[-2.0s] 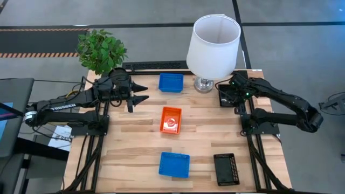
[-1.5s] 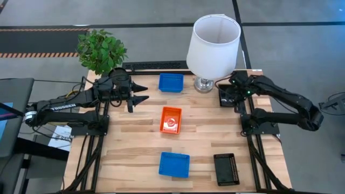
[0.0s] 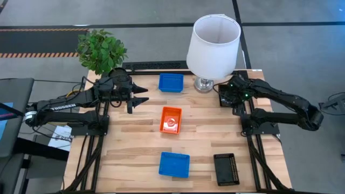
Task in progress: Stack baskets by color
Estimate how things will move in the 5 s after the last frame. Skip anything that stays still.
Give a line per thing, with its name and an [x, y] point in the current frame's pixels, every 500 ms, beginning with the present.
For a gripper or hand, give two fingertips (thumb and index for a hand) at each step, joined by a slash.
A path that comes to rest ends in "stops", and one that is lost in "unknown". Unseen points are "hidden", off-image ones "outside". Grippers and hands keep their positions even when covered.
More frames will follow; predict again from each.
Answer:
robot's left gripper: [148, 91]/[149, 98] [148, 91]/[149, 98] [148, 91]/[149, 98] [148, 91]/[149, 99] [148, 91]/[149, 99] [148, 92]/[149, 99] [148, 92]/[149, 100] [148, 92]/[149, 100] [147, 103]/[147, 111] [152, 129]/[149, 137] [163, 147]/[159, 155]
robot's right gripper: [230, 107]/[230, 102] [229, 103]/[229, 103] [229, 102]/[229, 102] [229, 103]/[229, 101] [229, 102]/[230, 98] [230, 99]/[232, 95] [228, 102]/[228, 102] [231, 102]/[231, 102] [218, 124]/[218, 124] [221, 142]/[221, 142] [226, 141]/[226, 140]

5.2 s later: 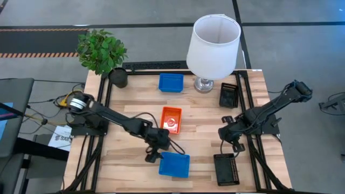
blue plastic basket: [174, 164] [173, 164] [171, 159] [168, 124] [168, 82] [170, 80] [170, 81] stops
human hand: outside outside outside outside outside [139, 184]/[142, 178] [140, 184]/[144, 177] [141, 183]/[147, 175] [140, 185]/[146, 177] [137, 188]/[142, 181] [135, 190]/[139, 185]
robot's left gripper: [167, 150]/[163, 158] [169, 151]/[167, 158] [166, 156]/[166, 156] [167, 112]/[167, 112] [161, 66]/[161, 66] [167, 70]/[167, 70] [168, 74]/[168, 74] [168, 72]/[168, 75] [167, 70]/[167, 76] [166, 74]/[166, 76] [167, 75]/[167, 75]
robot's right gripper: [226, 140]/[226, 139] [226, 139]/[226, 138] [225, 136]/[225, 135] [220, 134]/[220, 133] [209, 127]/[210, 127] stops

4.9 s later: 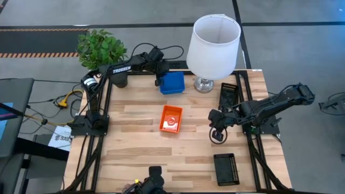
robot's left gripper: [167, 75]/[167, 75] [167, 76]/[167, 76] [165, 77]/[165, 77] [164, 79]/[164, 79] [164, 78]/[164, 80] [165, 71]/[167, 78] [161, 79]/[163, 85] [167, 95]/[167, 97] [163, 100]/[163, 100] [159, 91]/[159, 91] [163, 96]/[163, 96]
robot's right gripper: [210, 126]/[210, 126] [210, 126]/[210, 126] [210, 126]/[210, 126] [210, 126]/[210, 126] [210, 126]/[210, 126] [210, 126]/[210, 126] [209, 123]/[209, 123] [206, 116]/[206, 116] [204, 112]/[204, 112] [203, 110]/[203, 110] [203, 114]/[203, 113]

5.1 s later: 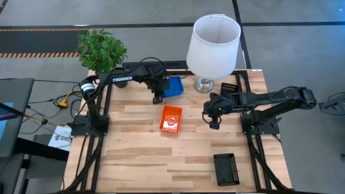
black plastic basket: [226, 169] [226, 169] [226, 169] [226, 169] [226, 169] [226, 169] [226, 169] [223, 168] [227, 140] [231, 113] [233, 96]
robot's left gripper: [164, 97]/[164, 97] [163, 98]/[163, 98] [164, 96]/[164, 96] [158, 108]/[158, 108] [149, 126]/[149, 126] [154, 127]/[154, 127] [154, 128]/[154, 128] [154, 128]/[154, 128] [156, 119]/[156, 119] [155, 103]/[155, 103] [155, 104]/[155, 104]
robot's right gripper: [203, 114]/[203, 113] [202, 113]/[202, 112] [202, 112]/[202, 112] [209, 127]/[209, 126] [225, 149]/[225, 149] [236, 163]/[241, 159] [230, 164]/[239, 161] [228, 160]/[228, 160] [233, 117]/[233, 117] [243, 98]/[243, 98] [241, 90]/[241, 90]

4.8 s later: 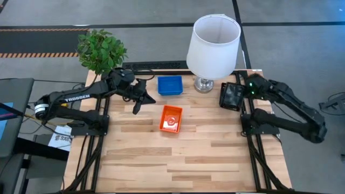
black plastic basket: [233, 96] [233, 94] [229, 95] [226, 97] [222, 98] [224, 99] [226, 100] stops
black plastic basket: [229, 95] [229, 95] [226, 99] [221, 101] [220, 101] [222, 101] [225, 102] stops
robot's right gripper: [242, 93]/[242, 93] [242, 89]/[242, 89] [238, 90]/[238, 90] [232, 92]/[232, 92] [228, 92]/[228, 92] [229, 94]/[229, 94] [234, 95]/[234, 95] [232, 95]/[235, 95] [227, 93]/[232, 92] [223, 87]/[223, 87] [225, 89]/[225, 89]

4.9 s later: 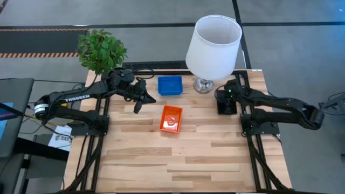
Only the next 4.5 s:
robot's left gripper: [156, 101]/[156, 101] [156, 102]/[156, 102] [157, 120]/[157, 120] [152, 125]/[152, 125] [158, 128]/[158, 128] [164, 128]/[164, 128] [160, 121]/[160, 121] [141, 111]/[141, 111] [135, 112]/[135, 112] [134, 112]/[134, 112]
robot's right gripper: [225, 89]/[225, 88] [221, 84]/[221, 84] [214, 113]/[214, 113] [205, 118]/[205, 118] [198, 118]/[198, 118] [197, 115]/[197, 114] [186, 114]/[186, 114] [196, 104]/[196, 104] [204, 104]/[204, 104] [211, 102]/[211, 102]

